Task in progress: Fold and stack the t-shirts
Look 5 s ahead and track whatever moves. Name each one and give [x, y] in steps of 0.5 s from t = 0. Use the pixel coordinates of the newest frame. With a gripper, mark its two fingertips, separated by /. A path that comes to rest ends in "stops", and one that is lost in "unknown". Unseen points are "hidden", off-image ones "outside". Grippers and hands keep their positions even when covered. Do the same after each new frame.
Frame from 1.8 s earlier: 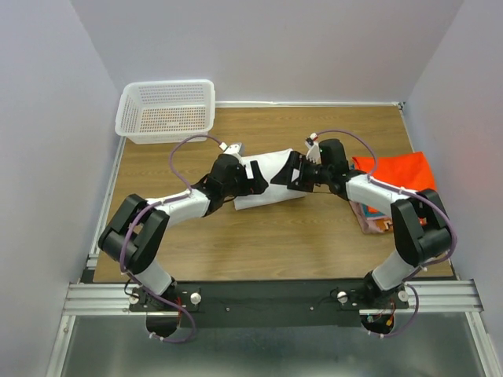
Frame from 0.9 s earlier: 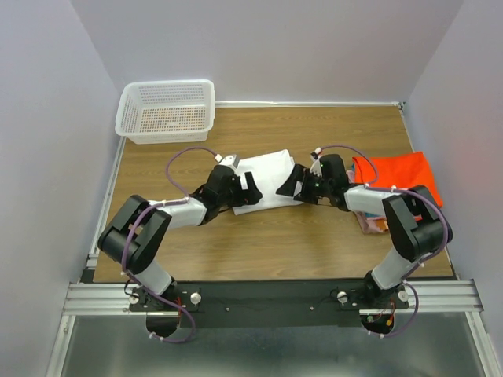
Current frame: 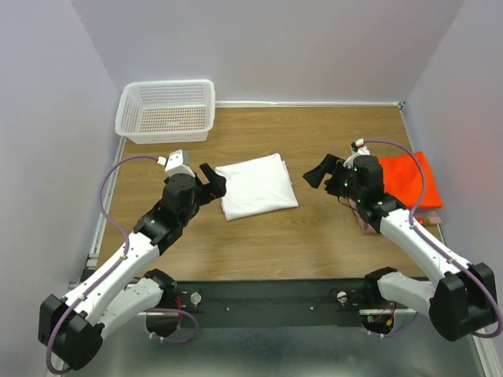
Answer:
folded white t-shirt: [257, 187] [257, 187] [257, 187] [257, 187] [257, 187] [257, 187] [256, 191] [281, 210] [323, 210] [350, 187] [362, 181]
robot's right gripper: [305, 175]/[324, 181] [297, 170]/[318, 174] [290, 175]/[312, 175] [282, 178]/[304, 177] [284, 168]/[307, 167] [274, 182]/[294, 180] [273, 185]/[273, 185] [305, 205]/[305, 205] [343, 197]/[343, 197] [363, 175]/[363, 175] [366, 161]/[366, 161]

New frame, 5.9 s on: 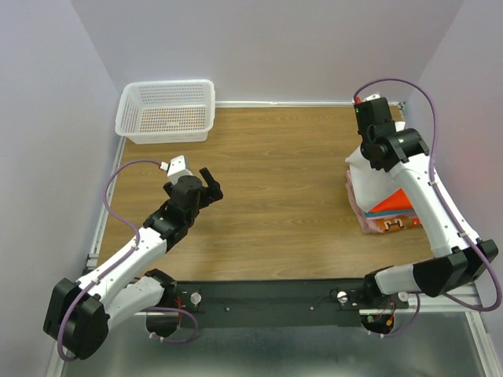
folded white t-shirt: [382, 171] [387, 175] [391, 177] [393, 178] [394, 179] stops
robot's left gripper: [194, 192]/[218, 184] [194, 193]/[218, 185] [193, 193]/[216, 184] [192, 192]/[215, 184] [191, 192]/[215, 183] [191, 194]/[215, 185] [190, 194]/[213, 185] [190, 195]/[213, 186] [190, 194]/[213, 185] [183, 182]/[205, 170] [170, 180]/[192, 166]
robot's right gripper: [392, 149]/[392, 149] [409, 149]/[409, 149] [420, 154]/[420, 154] [420, 158]/[420, 158] [423, 161]/[423, 161] [414, 166]/[434, 162] [407, 156]/[438, 158] [388, 170]/[415, 182] [387, 173]/[413, 187] [392, 163]/[420, 175] [392, 166]/[418, 178]

